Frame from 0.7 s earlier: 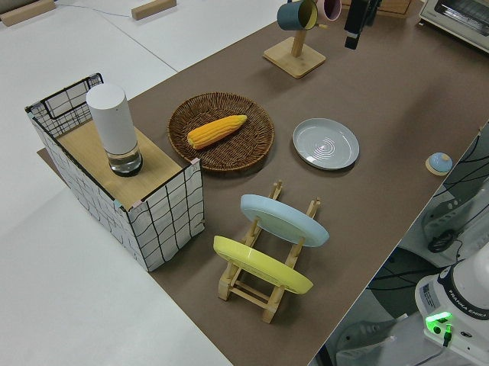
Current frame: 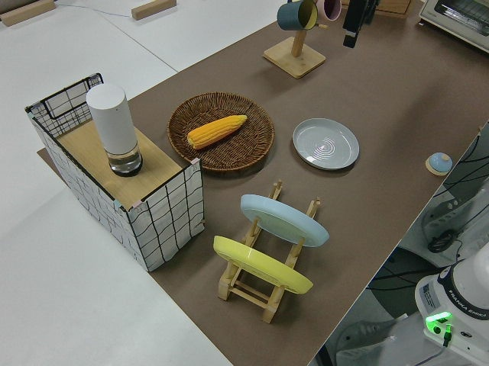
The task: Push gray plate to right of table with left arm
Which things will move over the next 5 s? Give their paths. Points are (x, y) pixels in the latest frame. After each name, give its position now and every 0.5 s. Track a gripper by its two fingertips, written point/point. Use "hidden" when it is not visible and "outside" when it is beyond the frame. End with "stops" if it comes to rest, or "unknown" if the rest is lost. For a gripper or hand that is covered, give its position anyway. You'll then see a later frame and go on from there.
gray plate: (326, 144) (326, 144) (326, 144) (326, 144) (326, 144) (326, 144) (326, 144) (326, 144) (326, 144) (331, 140) (344, 128)
black robot gripper: (348, 46)/(368, 22) (349, 47)/(368, 24) (349, 51)/(367, 27) (346, 63)/(363, 39) (336, 91)/(354, 68) (327, 120)/(343, 97) (317, 148)/(331, 126) (310, 170)/(322, 150) (312, 167)/(318, 157) (318, 161)/(320, 158) (333, 150)/(335, 146)

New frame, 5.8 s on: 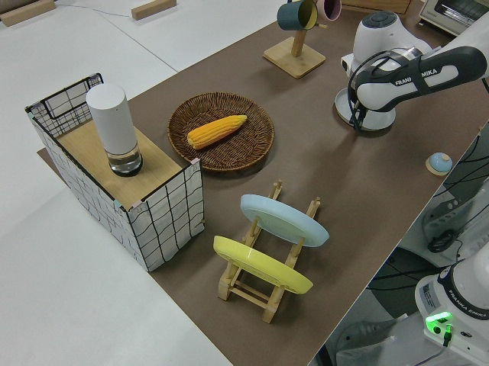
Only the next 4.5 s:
gray plate: (365, 108) (384, 99) (401, 90) (403, 88) (406, 86) stops
black robot gripper: (357, 130)/(358, 127) (378, 120)/(379, 116) (396, 111)/(398, 106) (397, 110)/(402, 100) (398, 110)/(407, 93) (391, 109)/(403, 89) (370, 105)/(382, 86) (353, 96)/(368, 76) (336, 86)/(353, 66) (339, 67)/(358, 47)

